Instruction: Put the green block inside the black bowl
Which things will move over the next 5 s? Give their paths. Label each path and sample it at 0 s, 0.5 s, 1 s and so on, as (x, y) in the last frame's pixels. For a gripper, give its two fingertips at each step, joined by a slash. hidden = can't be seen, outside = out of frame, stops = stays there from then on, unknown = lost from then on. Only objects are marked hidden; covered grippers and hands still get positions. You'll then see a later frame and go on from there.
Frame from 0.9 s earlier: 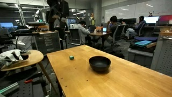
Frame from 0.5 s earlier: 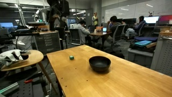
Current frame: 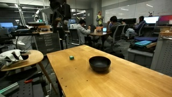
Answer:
green block: (71, 58) (71, 58) (71, 58) (71, 58) (71, 58) (71, 58) (71, 58) (71, 58) (71, 58) (72, 57) (76, 54)
gripper: (65, 30)/(56, 33) (73, 39)/(66, 40) (74, 44)/(71, 44) (76, 48)/(74, 47) (78, 52)/(75, 51) (76, 55)/(74, 53) (75, 56)/(73, 54) (73, 57)/(71, 55) (72, 59)/(71, 58) (72, 59)/(71, 57) (75, 54)/(74, 53)

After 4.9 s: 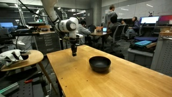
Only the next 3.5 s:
green block: (74, 54) (81, 54) (88, 53) (95, 52) (98, 57) (101, 62) (102, 64) (102, 64)
gripper: (75, 56)/(73, 55) (79, 51)/(78, 50) (88, 51)/(87, 50) (95, 54)/(94, 53) (100, 60)/(99, 59) (101, 64)/(100, 62) (101, 63)/(99, 59) (97, 54)/(95, 52)

